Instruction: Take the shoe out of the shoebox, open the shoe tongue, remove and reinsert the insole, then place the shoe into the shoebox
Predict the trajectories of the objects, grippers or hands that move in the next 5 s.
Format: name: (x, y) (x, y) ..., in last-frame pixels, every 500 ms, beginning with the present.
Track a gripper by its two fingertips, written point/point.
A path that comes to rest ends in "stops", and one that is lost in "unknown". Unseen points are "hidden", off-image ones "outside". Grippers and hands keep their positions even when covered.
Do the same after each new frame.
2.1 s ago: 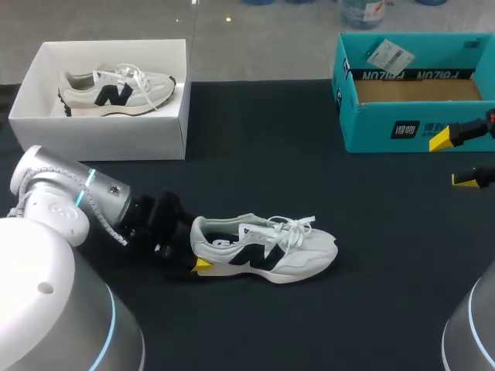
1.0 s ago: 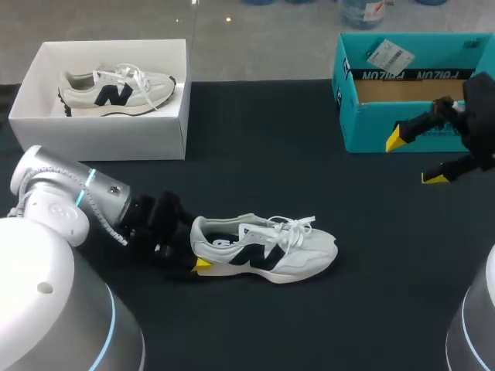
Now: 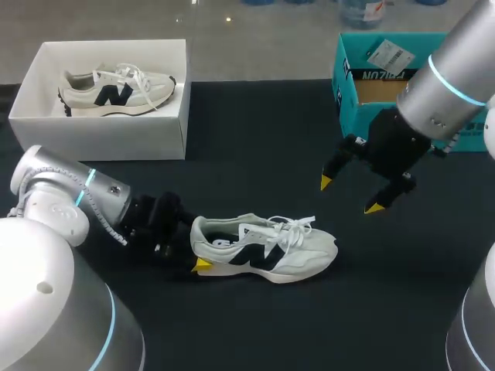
robot's right gripper: (324, 189)/(363, 209) (315, 190)/(355, 206) (288, 192)/(330, 202) (271, 198)/(314, 205) (256, 201)/(299, 203) (240, 221)/(282, 220) (237, 230)/(278, 226) (245, 233)/(285, 228) (256, 221)/(271, 220) (266, 215)/(267, 215) (289, 218)/(290, 218)

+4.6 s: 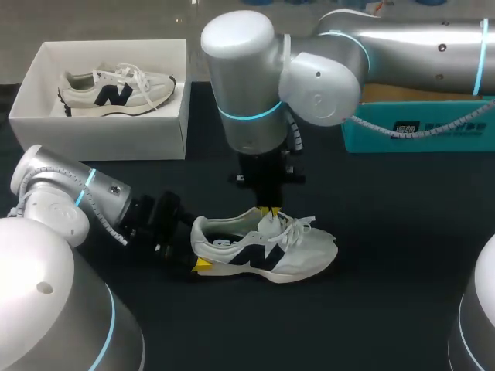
robot's right gripper: (271, 215)/(272, 215) (293, 221)/(294, 221) (320, 236)/(322, 237) (326, 235)/(327, 236) (317, 234)/(329, 240) (299, 219)/(331, 231) (286, 191)/(324, 188) (279, 192)/(311, 180) (269, 183)/(287, 159) (267, 184)/(274, 171) (270, 177)/(270, 177)

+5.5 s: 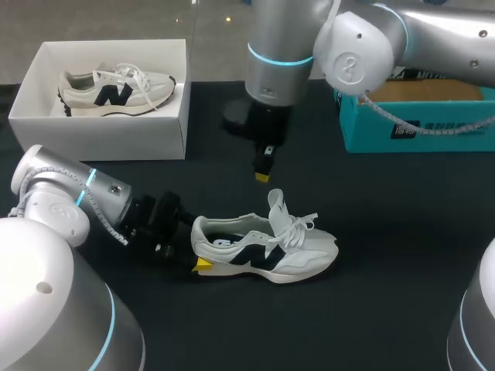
robot's right gripper: (263, 180)/(263, 180) (244, 199)/(244, 199) (242, 200)/(242, 200) (244, 224)/(244, 224) (245, 231)/(245, 231) (245, 240)/(245, 240) (247, 242)/(247, 242) (247, 243)/(247, 243) (242, 252)/(245, 239) (241, 254)/(245, 241) (245, 246)/(246, 245)

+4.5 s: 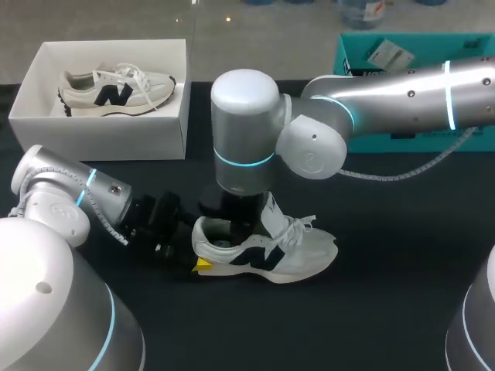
black insole: (261, 250) (261, 251) (261, 252) (261, 252) (262, 249) (263, 244) (261, 236) (256, 233) stops
robot's right gripper: (241, 254)/(245, 241) (245, 246)/(246, 245) (244, 248)/(244, 248) (242, 247)/(242, 247) (244, 238)/(244, 237) (252, 229)/(252, 228) (251, 215)/(251, 214) (239, 209)/(239, 208) (236, 224)/(240, 198) (241, 226)/(241, 198) (237, 213)/(237, 205)

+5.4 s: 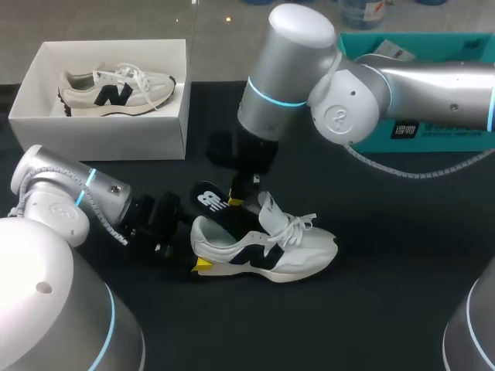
black insole: (251, 228) (247, 226) (246, 226) (244, 223) (242, 196) (242, 179) (242, 156) (242, 154) (238, 136) (242, 123) (244, 115)
robot's right gripper: (233, 204)/(233, 204) (229, 204)/(228, 196) (231, 215)/(230, 205) (228, 206)/(228, 205) (231, 174)/(231, 173) (235, 155)/(235, 154) (239, 129)/(239, 128) (240, 125)/(240, 125) (235, 114)/(235, 113) (249, 101)/(249, 101) (250, 93)/(250, 92)

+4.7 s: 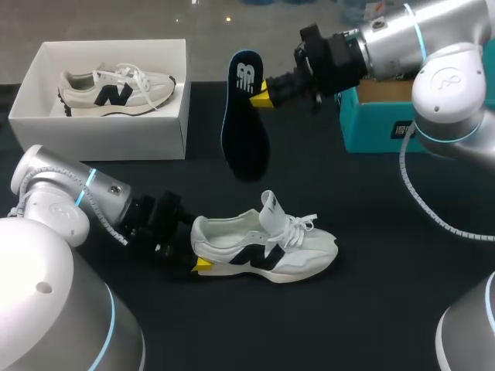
black insole: (245, 120) (243, 112) (244, 112) (245, 100) (262, 77) (273, 70) (278, 76) (285, 86) (291, 96) (305, 104) (310, 107)
robot's right gripper: (251, 101)/(251, 100) (249, 94)/(249, 93) (250, 94)/(250, 94) (250, 93)/(250, 93) (278, 46)/(278, 46) (280, 44)/(280, 43) (287, 41)/(287, 41) (272, 49)/(272, 49) (297, 67)/(297, 67) (319, 73)/(319, 73) (322, 78)/(322, 78)

